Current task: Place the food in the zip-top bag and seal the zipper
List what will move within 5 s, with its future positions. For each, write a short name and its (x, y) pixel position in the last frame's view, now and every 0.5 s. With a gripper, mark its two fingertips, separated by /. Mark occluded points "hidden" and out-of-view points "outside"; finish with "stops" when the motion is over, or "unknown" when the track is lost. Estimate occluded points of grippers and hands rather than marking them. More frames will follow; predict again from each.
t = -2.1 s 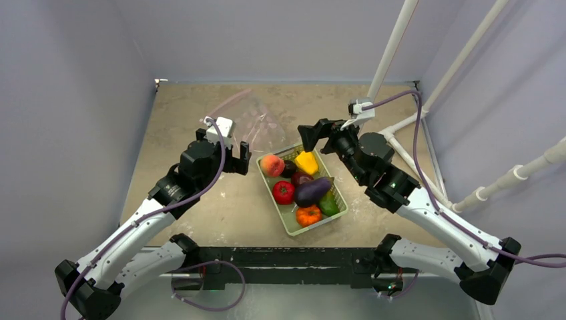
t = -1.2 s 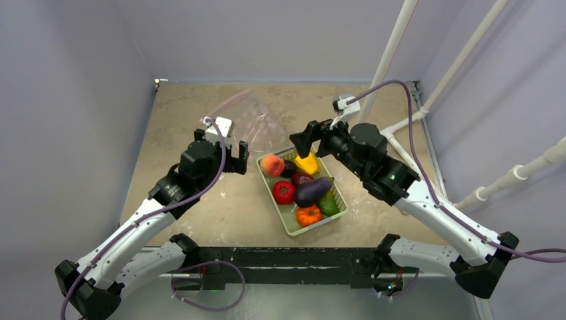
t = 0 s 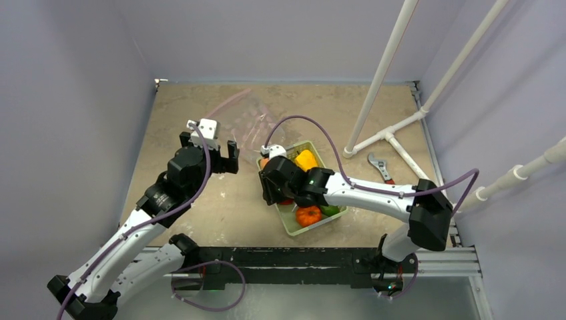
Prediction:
light green basket: (302, 188) (302, 188) (302, 188) (311, 192) (318, 194) stops
peach: (272, 165) (272, 165) (273, 165) hidden hidden (291, 169) stops
red tomato: (283, 193) (283, 193) hidden hidden (299, 197) stops
yellow bell pepper: (306, 163) (306, 163) (307, 163) (317, 167) (325, 171) (325, 171) (325, 171) hidden (325, 171) stops
dark round plum: hidden (287, 169) (288, 169) hidden hidden (305, 174) stops
small orange pumpkin: (309, 216) (309, 216) (309, 216) (314, 220) (321, 224) stops
green and orange mango: (326, 202) (326, 202) (327, 202) (333, 208) (341, 213) stops
left gripper: (184, 133)/(233, 141) (183, 133)/(232, 141) (183, 133)/(232, 141) (183, 133)/(232, 141) (183, 134)/(231, 141) (169, 137)/(220, 136) (153, 144)/(206, 134) stops
right gripper: (269, 204)/(285, 202) (271, 204)/(282, 202) (272, 205)/(280, 203) (274, 202)/(284, 201) (273, 195)/(288, 195) (254, 147)/(290, 141) (230, 127)/(267, 122) (224, 137)/(257, 130) (227, 146)/(251, 140) (236, 145)/(241, 143) (241, 140)/(245, 138)

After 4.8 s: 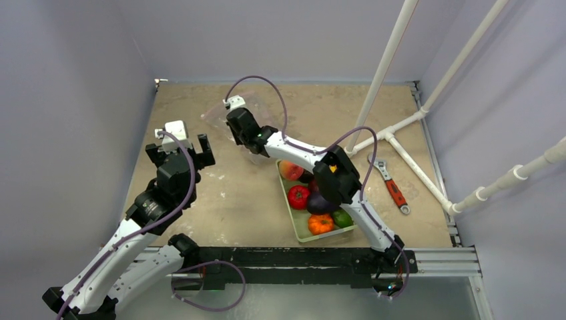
clear zip-top bag: (244, 123) (252, 106) (275, 101) (282, 105) (282, 114) (283, 122) (288, 133) (289, 138) (285, 136) (280, 134) (268, 130)
left gripper: (149, 146)/(203, 134) (153, 144)/(206, 133) (170, 130)/(218, 124) (182, 125)/(217, 116) (200, 125)/(225, 114) (218, 125)/(233, 112) (231, 121)/(237, 110) (239, 121)/(242, 112) (242, 124)/(245, 117) (244, 127)/(246, 122) (241, 126)/(242, 122)
right gripper: (239, 144)/(243, 142) (245, 131)/(249, 130) (271, 133)/(276, 132) (285, 140)/(289, 139) (290, 148)/(293, 147) (295, 157)/(297, 155) (303, 168)/(305, 166) (305, 173)/(307, 171) (303, 172)/(305, 169) (300, 167)/(302, 165) (296, 161)/(300, 154)

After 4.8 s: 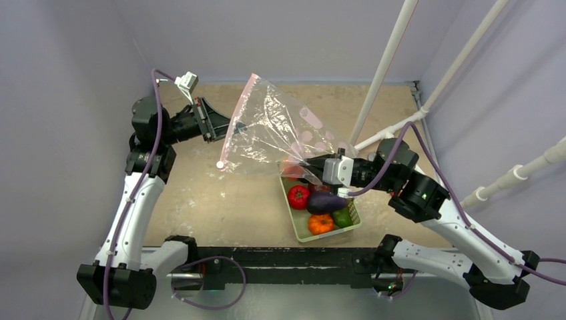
clear zip-top bag: (278, 133) (252, 126) (230, 120) (219, 123) (211, 127) (208, 132) (212, 138) (219, 150) (220, 155) (210, 163) (200, 165)
left gripper: (245, 129)/(247, 125) (234, 121)/(236, 117) (223, 114)/(224, 112) (208, 116)/(209, 113) (199, 125)/(201, 123) (202, 133)/(204, 131) (212, 138)/(215, 137) (215, 141)/(218, 141) (218, 150)/(222, 150) (222, 162)/(225, 162) (222, 166)/(226, 166)
right gripper: (298, 164)/(300, 162) (294, 155)/(301, 141) (286, 142)/(299, 125) (262, 115)/(279, 127) (233, 104)/(248, 125) (211, 105)/(223, 122) (214, 124)/(220, 131) (243, 152)/(246, 157) (251, 157)/(254, 161) (246, 157)/(255, 163) (250, 154)/(263, 158)

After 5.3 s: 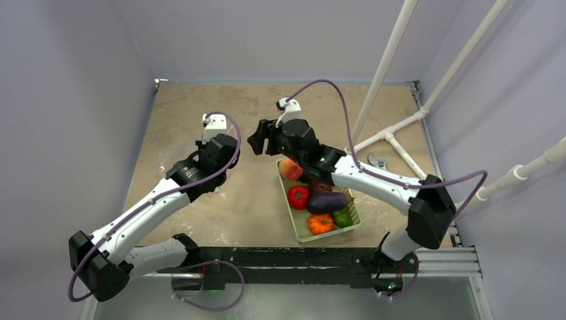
peach: (291, 169) (291, 169) (291, 169) (292, 169) (285, 161) (278, 153) (258, 150) (240, 152) hidden hidden hidden
right gripper: (253, 152)/(270, 155) (275, 163)/(294, 165) (280, 172)/(301, 173) (283, 174)/(302, 175) (277, 166)/(296, 169) (271, 159)/(289, 163) (253, 157)/(272, 161) (236, 159)/(256, 161) (238, 158)/(259, 159) (240, 157)/(262, 157) (260, 166)/(282, 167)

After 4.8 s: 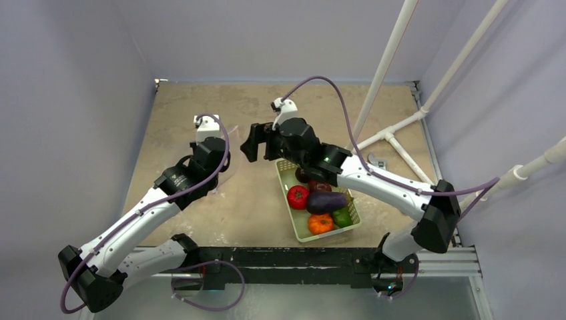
clear zip-top bag: (203, 163) (205, 163) (206, 163) (212, 164) (217, 164) (219, 164) stops
purple eggplant: (328, 202) (328, 202) (328, 202) (328, 202) (328, 202) (328, 202) (328, 202) (328, 197) (327, 189) (323, 173) (300, 140)
left gripper: (215, 167)/(218, 167) (215, 167)/(218, 167) (215, 167)/(218, 167) (219, 170)/(222, 169) (222, 171)/(225, 170) stops
right gripper: (248, 160)/(269, 159) (280, 176)/(301, 179) (295, 192)/(317, 192) (300, 195)/(326, 204) (304, 198)/(329, 215) (309, 198)/(330, 220) (314, 193)/(333, 218) (321, 185)/(337, 213) (324, 178)/(339, 205) (319, 164)/(335, 189) (289, 138)/(311, 158)

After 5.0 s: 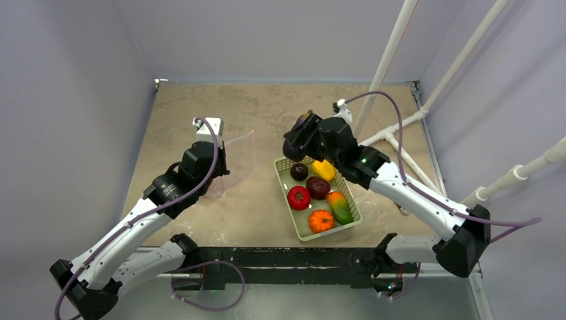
purple eggplant: (298, 138) (274, 141) (249, 144) (236, 146) hidden hidden hidden hidden hidden hidden hidden
right gripper: (287, 136)/(310, 156) (262, 141)/(285, 158) (237, 146)/(260, 161) (226, 146)/(249, 161) (231, 143)/(255, 157) (246, 147)/(268, 158) (276, 174)/(297, 182) (287, 188)/(307, 199) (287, 189)/(309, 201) (286, 189)/(310, 202) (291, 187)/(311, 200)

